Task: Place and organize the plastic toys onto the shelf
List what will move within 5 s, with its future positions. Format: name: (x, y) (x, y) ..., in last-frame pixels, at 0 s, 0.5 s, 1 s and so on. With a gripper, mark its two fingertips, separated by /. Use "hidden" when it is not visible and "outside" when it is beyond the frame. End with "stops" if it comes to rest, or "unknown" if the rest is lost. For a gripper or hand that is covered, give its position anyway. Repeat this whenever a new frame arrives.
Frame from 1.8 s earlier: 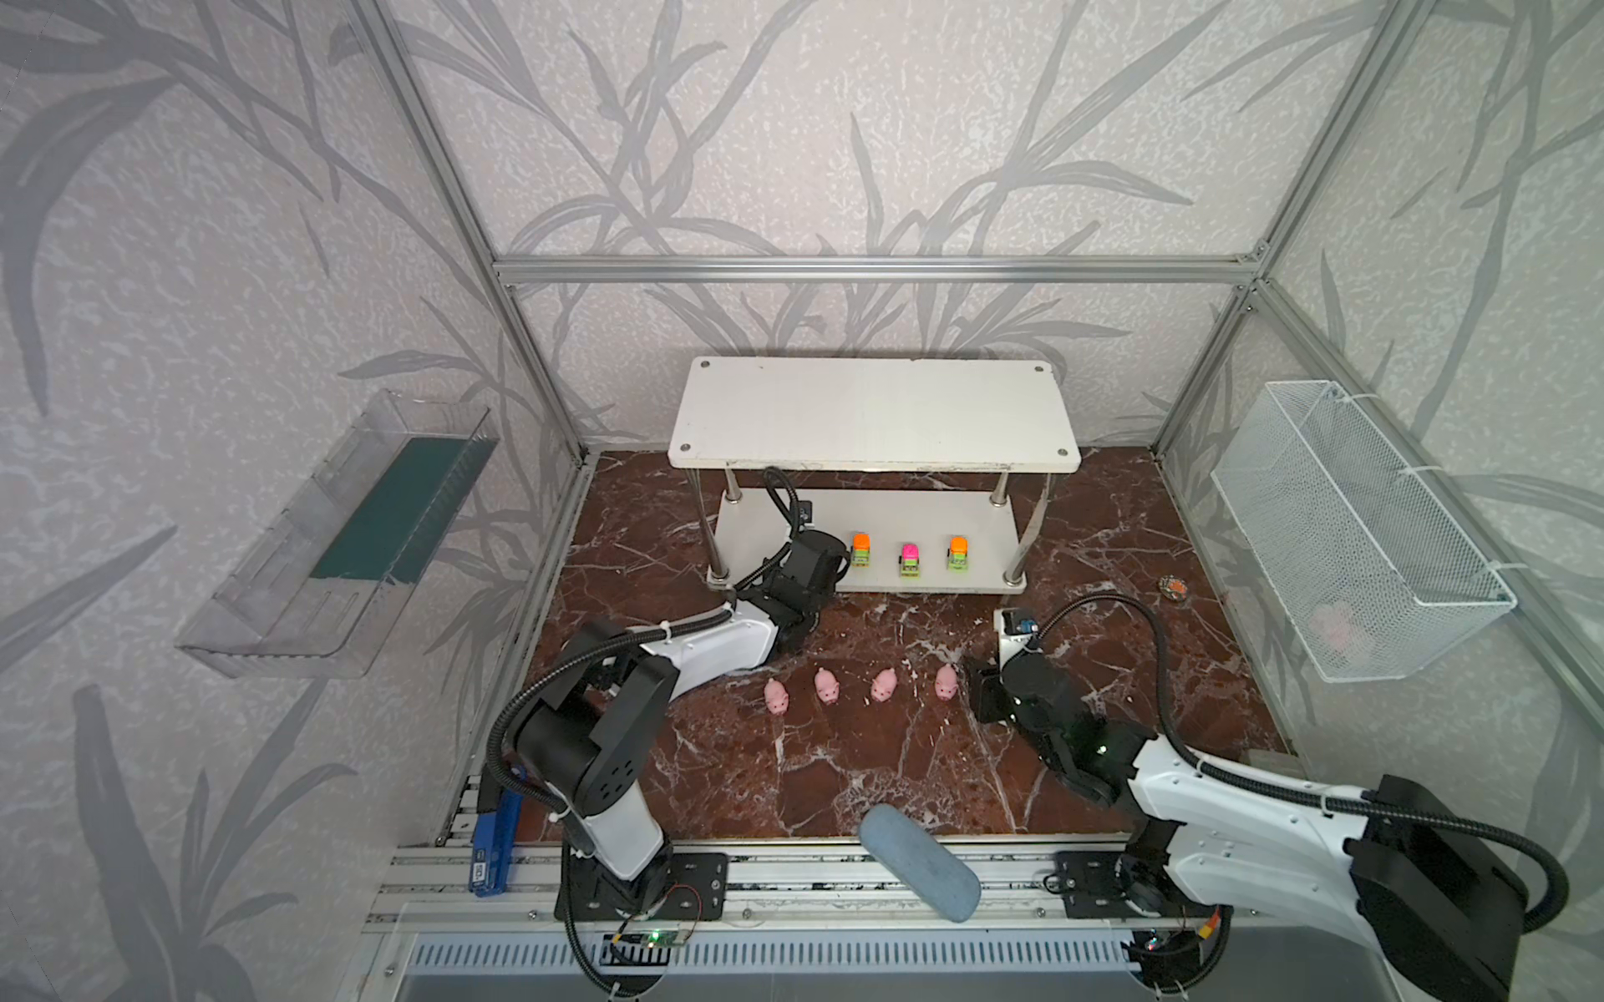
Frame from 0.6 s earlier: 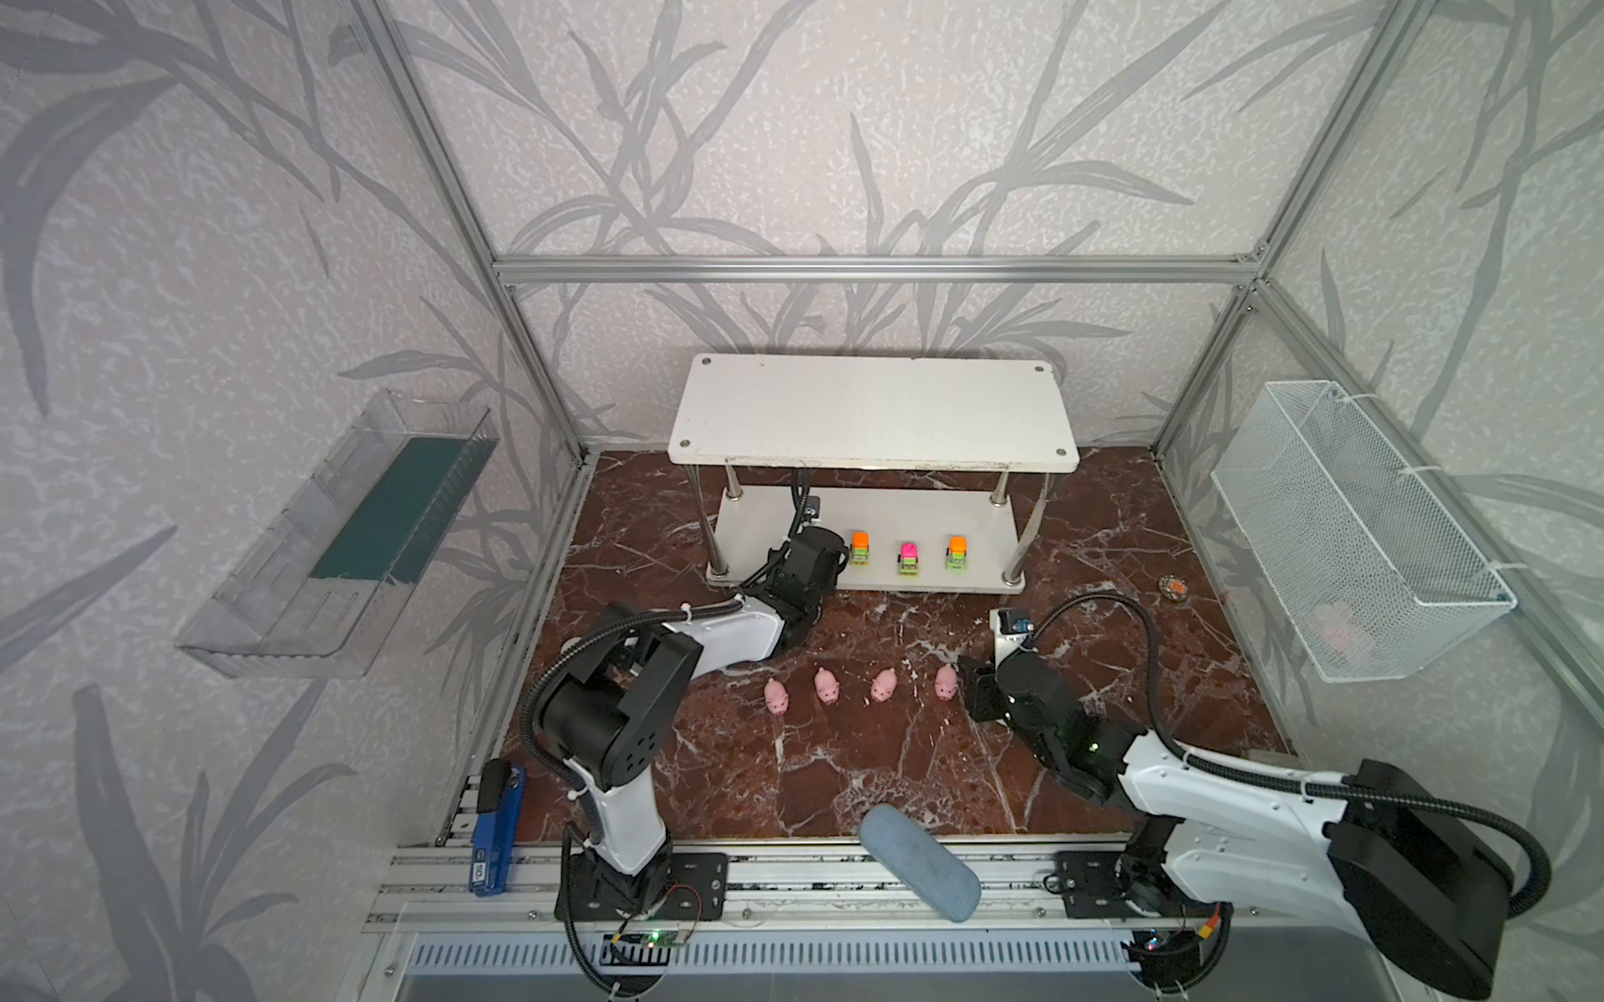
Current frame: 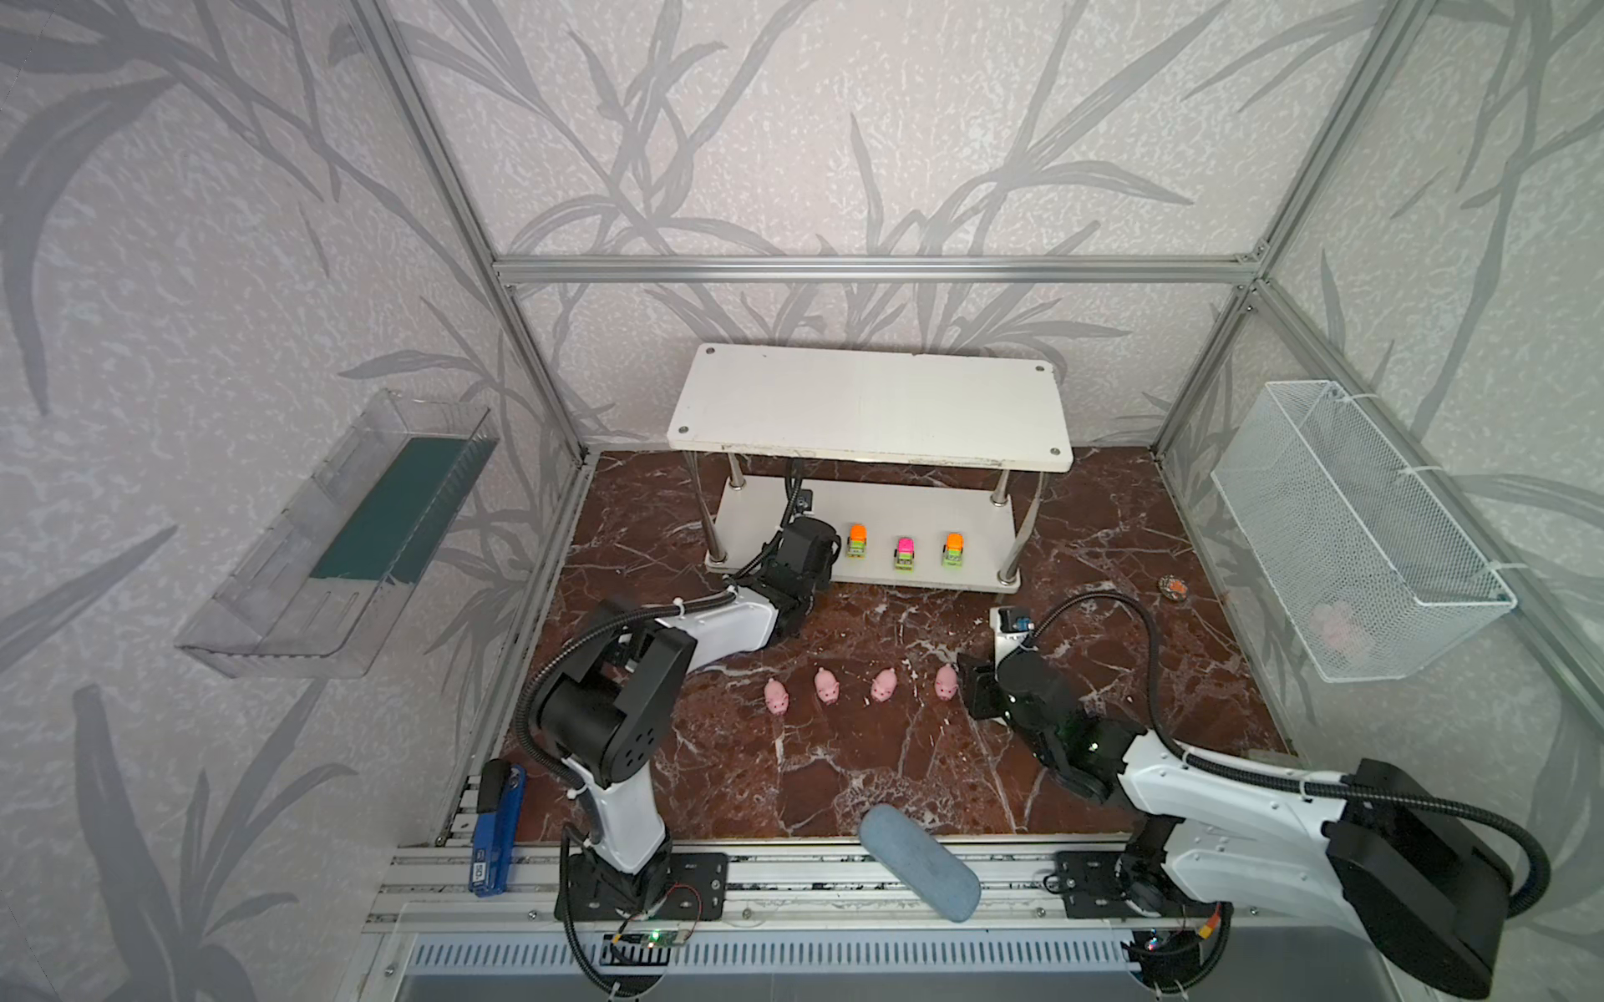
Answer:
robot's left gripper: (796, 541)/(806, 542) (797, 534)/(809, 535) (790, 536)/(813, 537) (777, 542)/(805, 543) (776, 550)/(800, 551) (781, 547)/(802, 547) (784, 541)/(802, 542) (783, 531)/(800, 531) (783, 531)/(802, 531) (771, 536)/(803, 536) (760, 559)/(797, 558)

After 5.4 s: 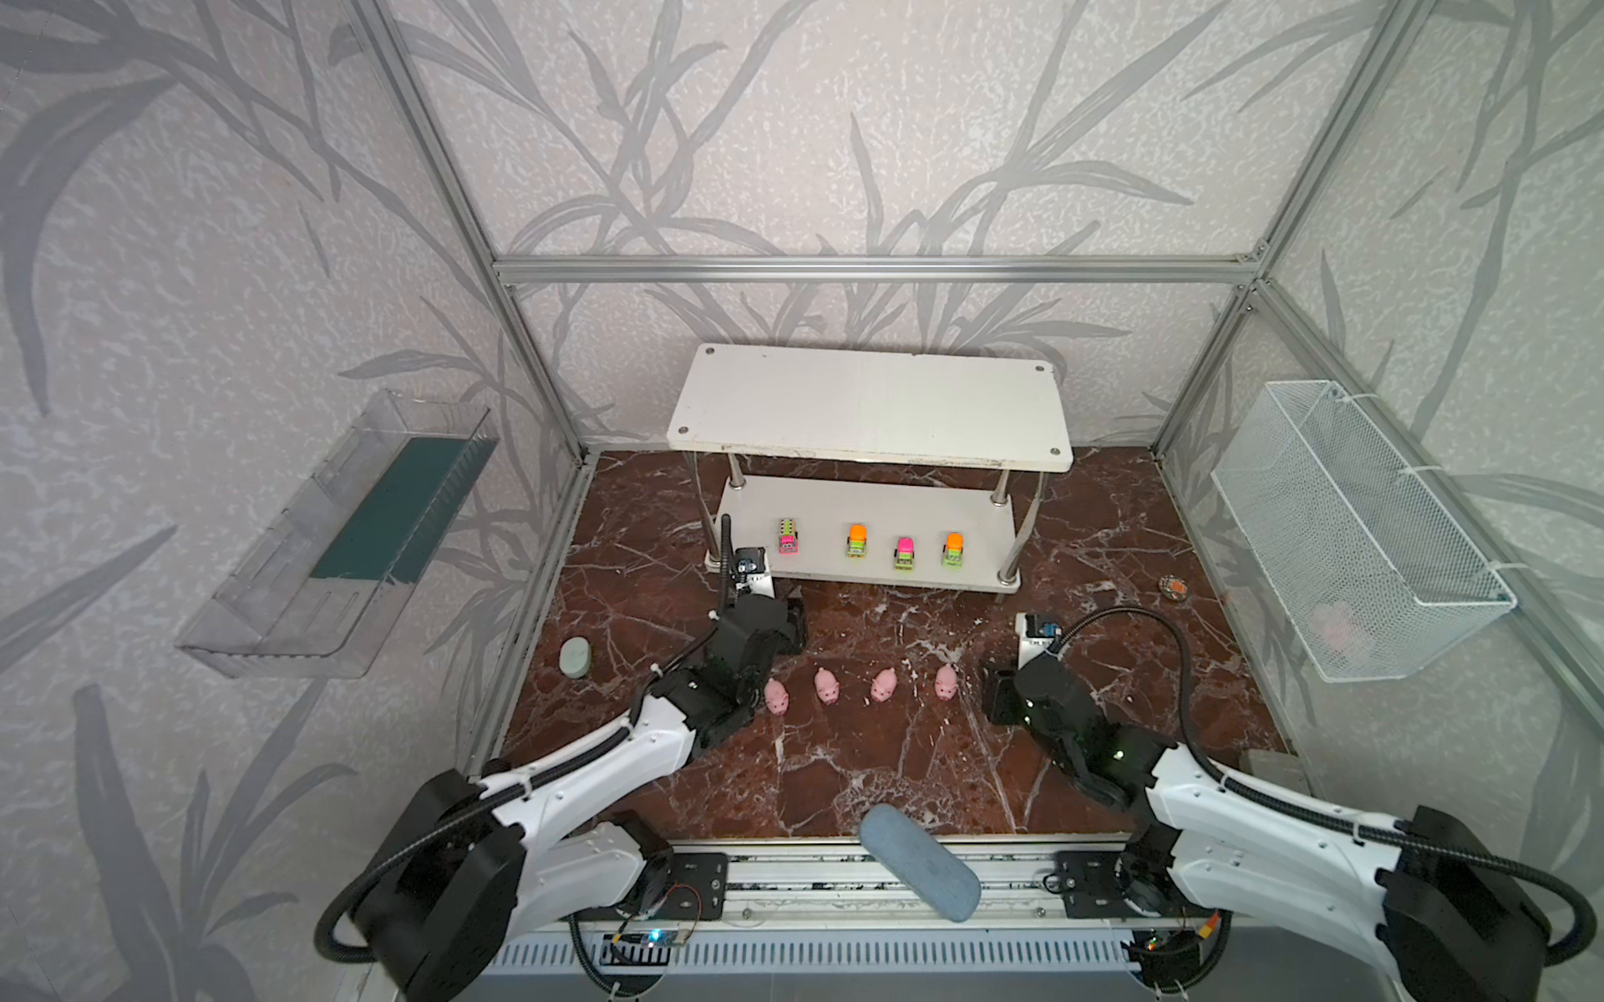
robot's left gripper: (761, 590)/(800, 590) (717, 615)/(758, 610) (713, 623)/(754, 618) (711, 622)/(751, 617) (713, 621)/(753, 616) (716, 621)/(756, 616) (717, 619)/(756, 614) (718, 618)/(758, 613) stops
robot's right gripper: (980, 663)/(1009, 663) (981, 663)/(1014, 663) (973, 673)/(1008, 671) (973, 666)/(1001, 666) (983, 665)/(997, 666) (1003, 648)/(1014, 649) (1031, 570)/(1043, 570) (1012, 436)/(1027, 434) (980, 385)/(996, 384) (991, 390)/(1007, 389) (994, 397)/(1017, 395)

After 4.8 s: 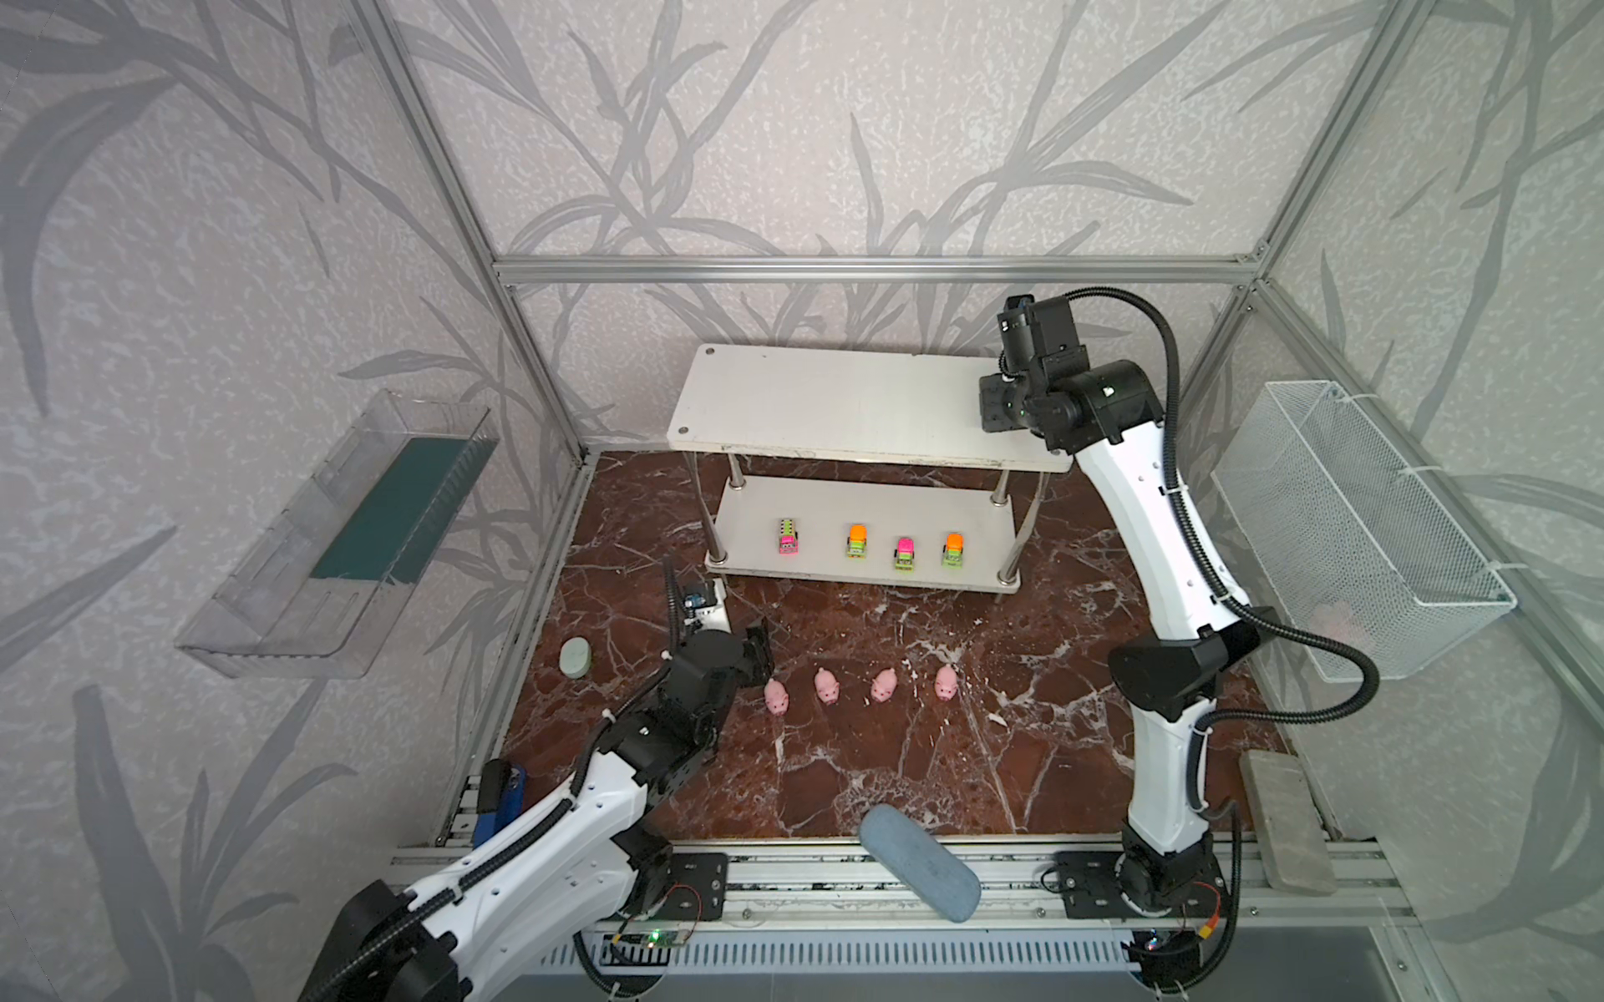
robot's right gripper: (998, 396)/(1014, 394) (990, 395)/(1020, 392) (1006, 363)/(1049, 358) (1028, 555)/(1068, 540) (968, 674)/(1014, 664) (923, 688)/(970, 681) (921, 682)/(961, 680) (929, 678)/(959, 678) (936, 679)/(951, 679) (942, 633)/(958, 631) (922, 509)/(942, 504)

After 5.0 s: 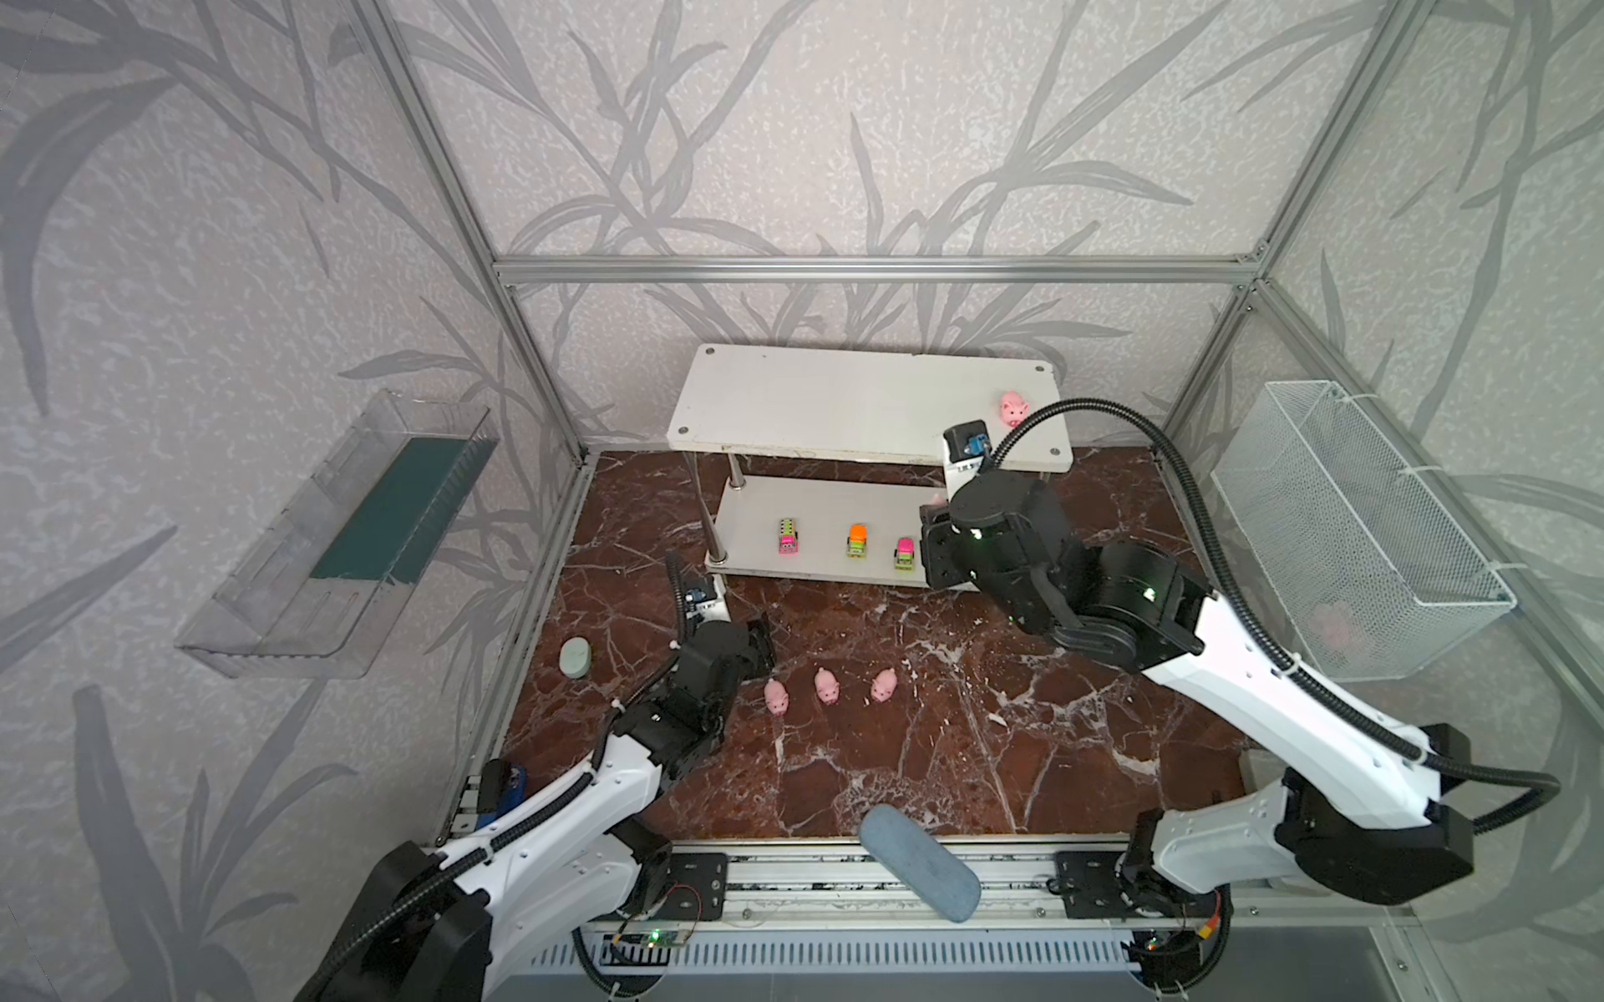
robot's left gripper: (729, 622)/(766, 614) (728, 620)/(765, 612) (729, 622)/(766, 614) (733, 624)/(770, 616) (733, 623)/(770, 615) (732, 623)/(768, 615) (731, 622)/(767, 614) (733, 636)/(769, 628) (755, 677)/(794, 670) (760, 697)/(800, 687) (770, 699)/(798, 691)
robot's right gripper: (922, 510)/(942, 504) (925, 404)/(944, 400) (936, 400)/(954, 397) (945, 399)/(963, 397) (935, 395)/(954, 393) (926, 393)/(963, 388) (951, 361)/(995, 355) (1017, 558)/(1055, 543) (1005, 665)/(1039, 661) (988, 670)/(1020, 667) (987, 673)/(1018, 672)

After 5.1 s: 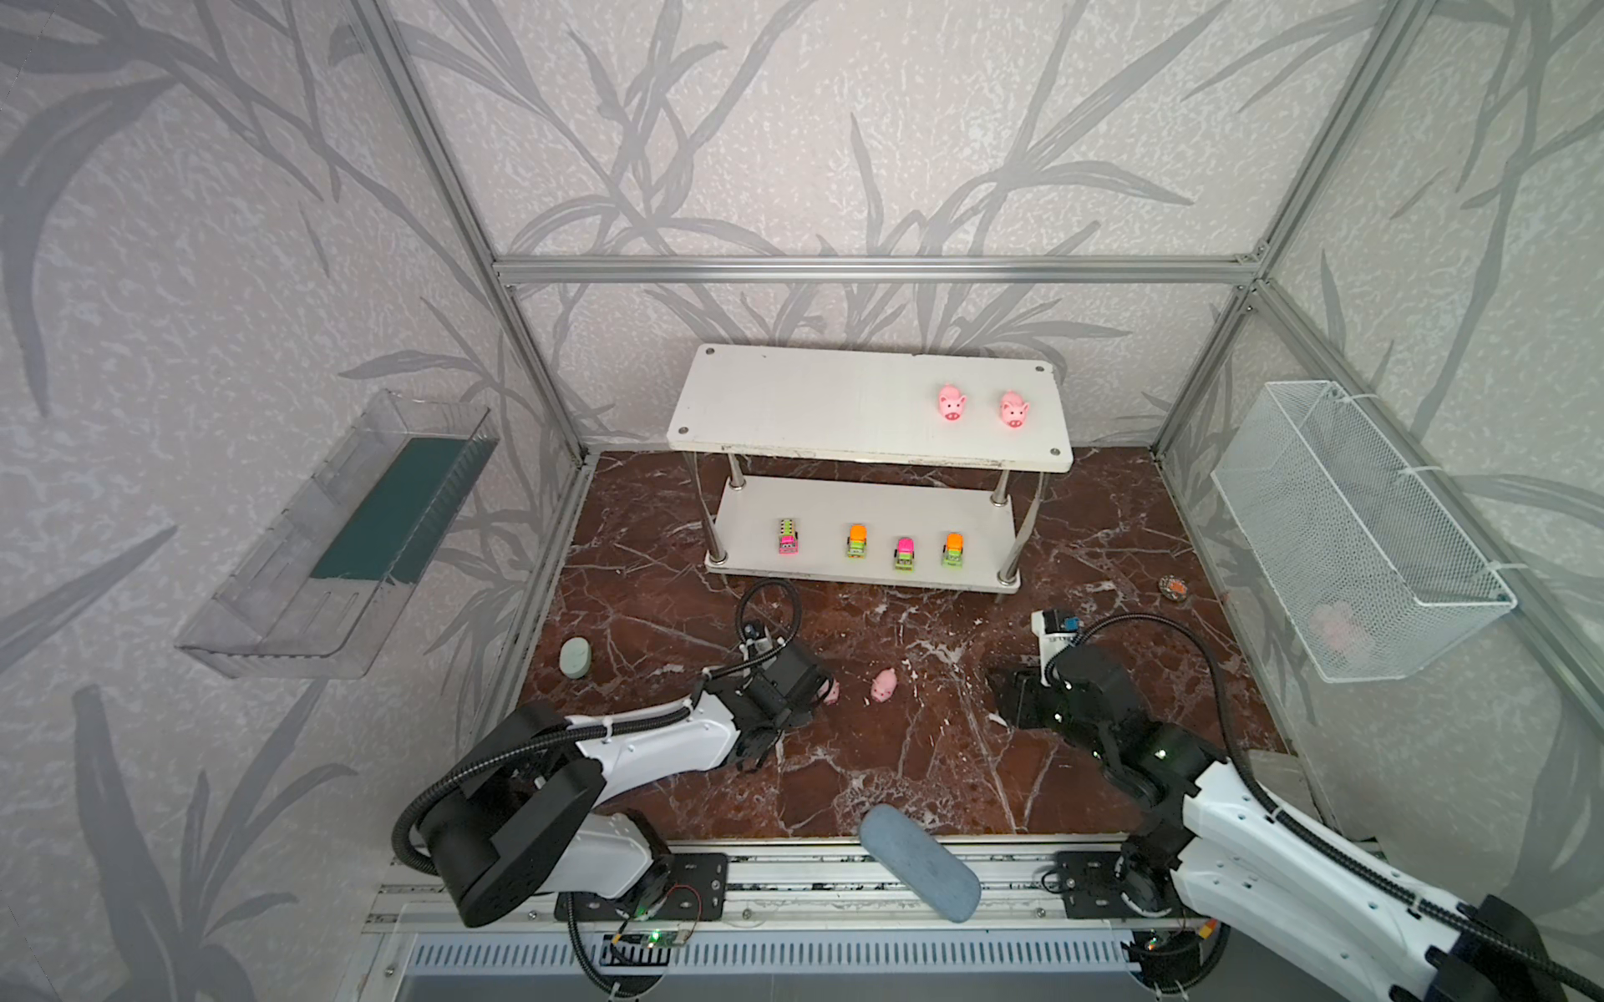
robot's left gripper: (772, 698)/(795, 692) (777, 679)/(792, 675) (790, 561)/(808, 561) (844, 451)/(863, 453) (884, 392)/(903, 393) (873, 395)/(890, 396) (878, 393)/(895, 394) (871, 392)/(900, 393) (866, 365)/(900, 366) (805, 454)/(843, 460) (785, 650)/(822, 651)

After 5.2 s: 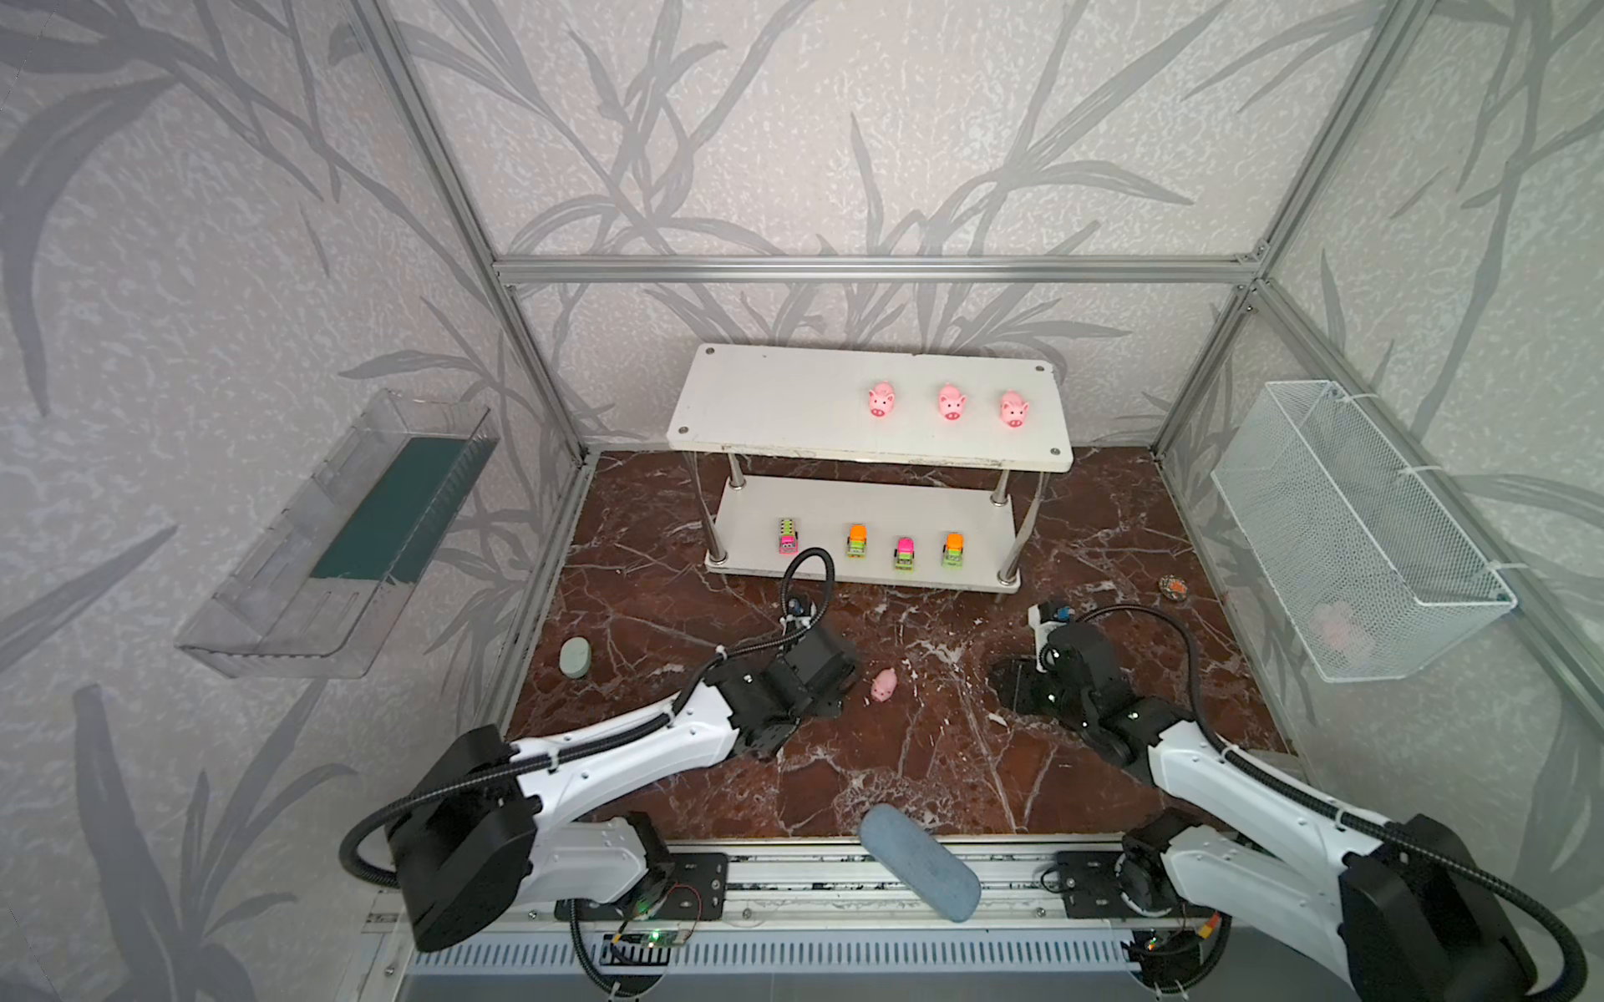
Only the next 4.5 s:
robot's left gripper: (803, 677)/(838, 676) (820, 692)/(858, 687) (818, 694)/(854, 688) (821, 689)/(845, 684) (822, 690)/(834, 688) (798, 563)/(815, 564) (792, 409)/(810, 410) (814, 393)/(829, 393) stops

